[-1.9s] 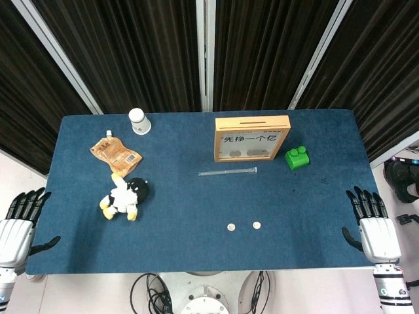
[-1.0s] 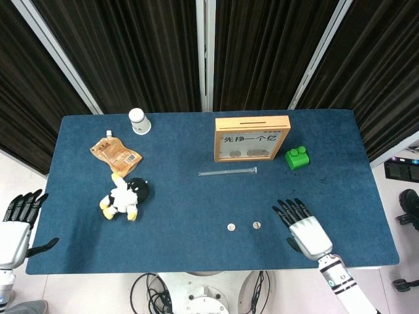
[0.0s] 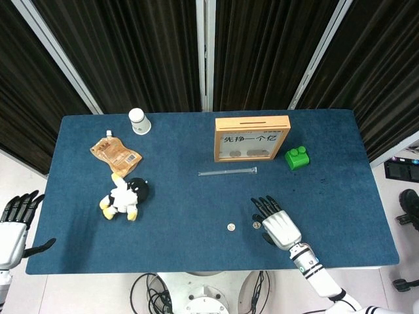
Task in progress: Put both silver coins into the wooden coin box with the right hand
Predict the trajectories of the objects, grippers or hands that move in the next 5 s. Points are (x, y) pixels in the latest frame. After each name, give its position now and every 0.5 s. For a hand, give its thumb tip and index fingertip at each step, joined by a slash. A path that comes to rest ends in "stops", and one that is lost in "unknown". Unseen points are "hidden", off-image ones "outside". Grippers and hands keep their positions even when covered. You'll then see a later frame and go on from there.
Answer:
silver coin: (257, 225) (257, 225) (257, 225) (257, 226) (259, 228) (260, 228) (259, 228) (259, 226) (263, 205) (265, 151) (264, 118)
right robot hand: (263, 234)/(253, 218) (261, 232)/(254, 220) (261, 231)/(254, 220) (260, 230)/(255, 221) (260, 230)/(256, 222) (261, 230)/(252, 218) (260, 230)/(256, 222) (260, 228)/(258, 223) (264, 207)/(263, 202) (267, 155)/(266, 148) (264, 122)/(264, 115)

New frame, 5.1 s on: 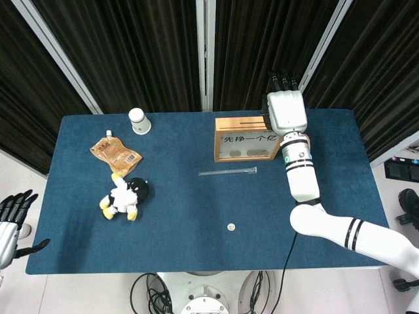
silver coin: (263, 113) hidden hidden (253, 128) (249, 139) (251, 150) stops
right robot hand: (264, 116)/(264, 110) (261, 122)/(262, 116) (259, 124)/(260, 118) (255, 125)/(255, 117) (255, 123)/(255, 110) (254, 123)/(248, 91) (261, 177)/(242, 146) (264, 225)/(246, 200) (251, 235)/(233, 213) (244, 235)/(229, 219) (239, 234)/(228, 223)

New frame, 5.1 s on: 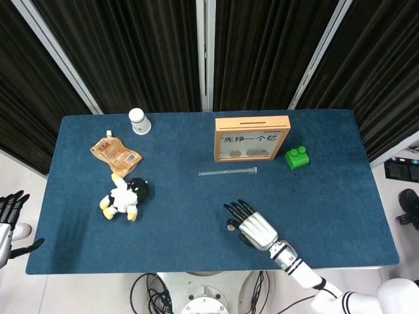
right robot hand: (238, 234)/(228, 223) (238, 233)/(229, 223) (237, 232)/(229, 223) (237, 231)/(230, 224) (236, 230)/(231, 225) (235, 229)/(231, 225) (234, 229)/(231, 225) (234, 230)/(227, 222) (234, 230)/(221, 216) (234, 230)/(228, 223) (234, 229)/(230, 225)

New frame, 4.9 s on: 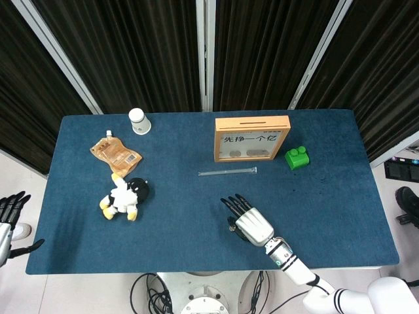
silver coin: (232, 228) (232, 227) (235, 215) (252, 165) (259, 121) (258, 113) hidden hidden hidden hidden (249, 150)
right robot hand: (234, 230)/(230, 225) (233, 229)/(230, 224) (237, 217)/(235, 212) (255, 168)/(253, 161) (261, 124)/(260, 117) (260, 116)/(259, 109) (260, 121)/(260, 114) (259, 125)/(259, 118) (258, 126)/(259, 119) (258, 126)/(259, 120) (258, 124)/(255, 94)

